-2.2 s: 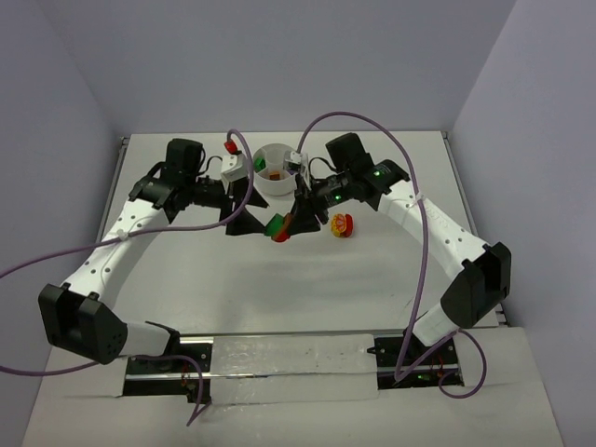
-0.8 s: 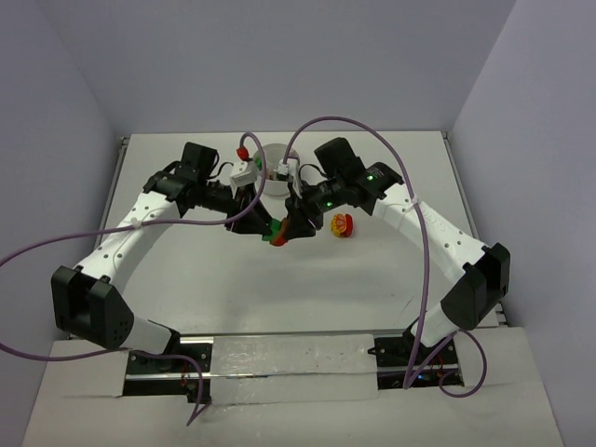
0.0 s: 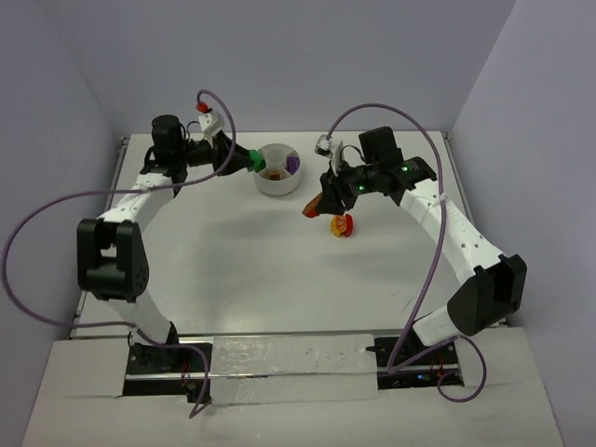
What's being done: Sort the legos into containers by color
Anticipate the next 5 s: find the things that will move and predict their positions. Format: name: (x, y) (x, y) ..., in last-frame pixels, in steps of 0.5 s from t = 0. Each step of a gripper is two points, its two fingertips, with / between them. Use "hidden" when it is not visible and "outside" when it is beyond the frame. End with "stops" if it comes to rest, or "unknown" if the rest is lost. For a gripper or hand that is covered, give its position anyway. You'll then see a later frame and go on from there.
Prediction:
green lego brick: (255, 160) (257, 148) (258, 151) (259, 158) stops
brown lego plate: (312, 204) (316, 200) (315, 200) (314, 200) (314, 199) (308, 204) (291, 222) (280, 233) stops
small red sloped lego: (314, 211) (317, 208) (316, 208) (315, 207) (315, 207) (310, 212) (293, 230) (282, 242) stops
robot's left gripper: (251, 154)/(253, 161) (256, 143)/(259, 149) (257, 144)/(260, 150) (257, 145)/(260, 150) (256, 142)/(261, 151) (253, 141)/(255, 151) (270, 182)/(266, 207) (277, 219)/(269, 240) (281, 221)/(275, 237) (283, 224)/(277, 239) (283, 225)/(280, 233)
robot's right gripper: (315, 210)/(319, 202) (320, 206)/(325, 198) (318, 207)/(324, 199) (317, 204)/(322, 197) (316, 204)/(322, 196) (316, 205)/(320, 197) (293, 232)/(294, 223) (285, 241)/(287, 230) stops

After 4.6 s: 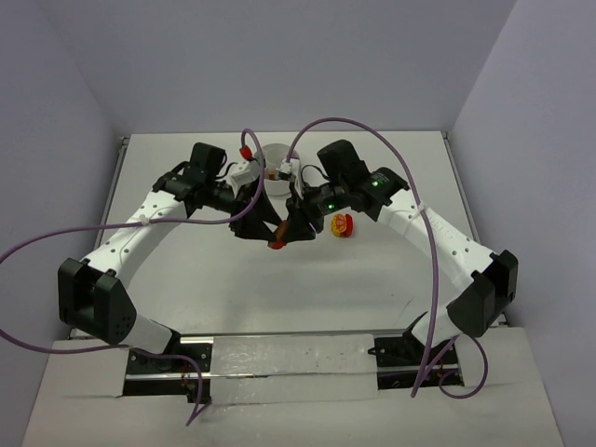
robot's left gripper: (284, 225)/(278, 239) (283, 225)/(281, 232) (278, 218)/(275, 225) (267, 208)/(266, 213) (265, 197)/(259, 220) (273, 216)/(263, 239) (274, 210)/(264, 230) (277, 209)/(273, 230) (283, 216)/(279, 234) (283, 221)/(279, 237) (282, 223)/(278, 237)

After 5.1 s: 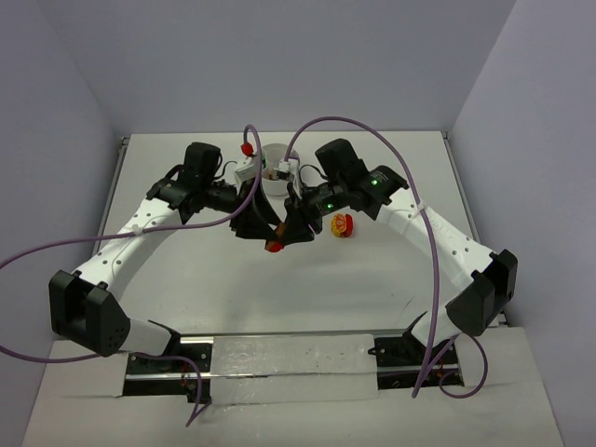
brown lego plate: (275, 237) (277, 235) (262, 212) (258, 177) (259, 169) (268, 169) (270, 169) (271, 170) (273, 171) stops
small red sloped lego: (277, 246) (278, 243) (285, 247) (310, 221) (314, 215) (314, 214) (314, 214) (314, 214) (314, 214) (314, 214) (315, 202)
robot's left gripper: (282, 223)/(279, 237) (282, 227)/(281, 233) (267, 205)/(267, 212) (259, 169)/(264, 176) (258, 161)/(264, 166) (266, 164)/(272, 169) (266, 163)/(274, 166) (265, 160)/(273, 163) (270, 160)/(277, 163) (265, 161)/(281, 168) (244, 138)/(270, 150)
robot's right gripper: (280, 242)/(281, 233) (281, 240)/(283, 231) (288, 247)/(290, 237) (312, 222)/(317, 214) (316, 213)/(322, 207) (317, 212)/(322, 206) (317, 212)/(322, 206) (317, 212)/(323, 205) (317, 212)/(322, 206) (316, 212)/(322, 206) (317, 200)/(324, 194)

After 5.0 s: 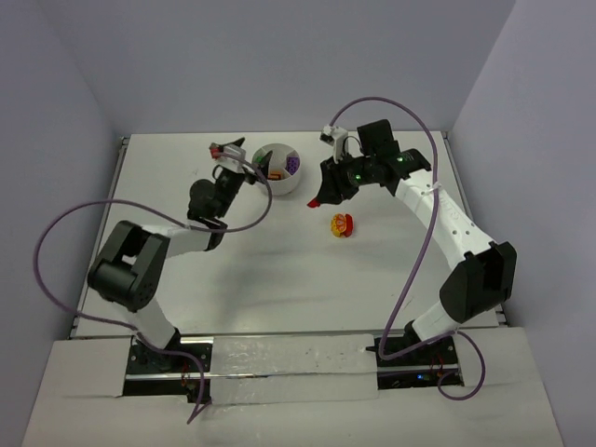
small red sloped lego: (315, 202) (293, 138) (273, 148) (275, 154) (275, 152) (275, 157) stops
robot's left gripper: (244, 138)/(270, 150) (204, 126)/(233, 133) (199, 151)/(227, 155) (202, 155)/(229, 158) (202, 156)/(229, 159) (204, 158)/(231, 161) (204, 158)/(231, 161) (205, 155)/(231, 163) (208, 168)/(234, 181) (215, 182)/(240, 195) (215, 185)/(240, 198)
robot's right gripper: (317, 199)/(324, 193) (295, 136)/(304, 133) (273, 145)/(283, 142) (275, 153)/(285, 150) (275, 151)/(285, 148) (274, 156)/(284, 153) (265, 157)/(286, 150) (310, 159)/(333, 147) (353, 224)/(372, 215) (336, 220)/(365, 218) (328, 219)/(357, 216)

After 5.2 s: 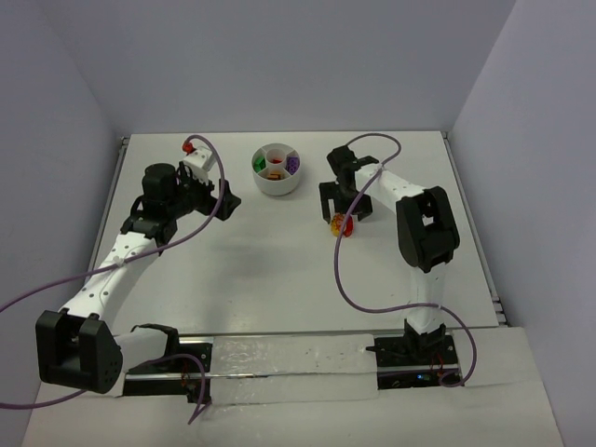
yellow patterned oval lego: (339, 225) (338, 227) (327, 211) (309, 188) (298, 198) (294, 202) (292, 205) (289, 218) (287, 232) (286, 239) (287, 243)
red lego brick: (348, 225) (348, 227) (337, 212) (319, 190) (307, 199) (302, 203) (301, 208) (296, 215) (290, 222) (290, 229) (292, 233)
robot's left gripper: (215, 187)/(240, 199) (216, 189)/(241, 199) (228, 195)/(249, 200) (259, 197)/(276, 198) (271, 195)/(289, 197) (284, 205)/(298, 207) (293, 208)/(298, 209) (284, 215)/(288, 221) (278, 234)/(278, 243) (277, 236)/(277, 245) (279, 239)/(279, 248)
robot's right gripper: (330, 222)/(358, 219) (333, 228)/(353, 227) (323, 217)/(342, 213) (307, 196)/(325, 180) (294, 211)/(310, 192) (291, 218)/(306, 197) (293, 217)/(308, 196) (295, 225)/(312, 195) (307, 224)/(313, 194) (294, 241)/(295, 214) (287, 237)/(288, 220)

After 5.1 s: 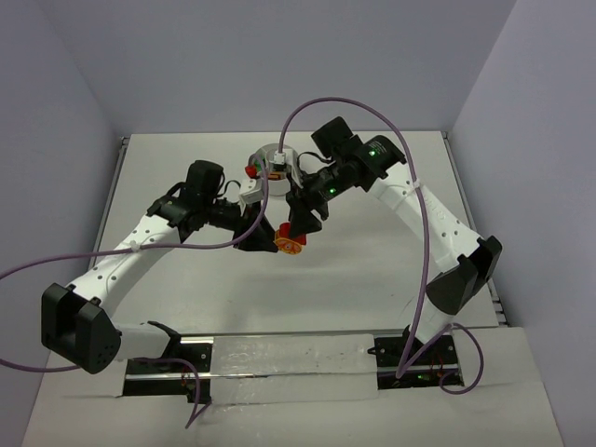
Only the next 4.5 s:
yellow patterned oval lego: (288, 244) (287, 244) (288, 245) (283, 220) (281, 214) (278, 211) (275, 209) (270, 206) (253, 200) (234, 176)
red lego brick: (292, 234) (292, 234) (293, 235) (292, 211) (290, 205) (287, 203) (284, 201) (287, 194) (291, 155) (280, 141)
robot's left gripper: (279, 240)/(279, 248) (279, 240)/(278, 248) (276, 231)/(276, 247) (271, 212)/(271, 231) (269, 202)/(272, 217) (271, 198)/(270, 212) (272, 202)/(271, 208) (270, 200)/(269, 206) (249, 196)/(250, 201) (226, 170)/(230, 175)
robot's right gripper: (288, 237)/(288, 221) (290, 240)/(290, 228) (290, 240)/(291, 231) (288, 212)/(290, 205) (287, 207)/(288, 200) (284, 205)/(285, 198) (281, 204)/(281, 197) (280, 200)/(281, 194) (293, 157)/(296, 151) (274, 145)/(282, 141)

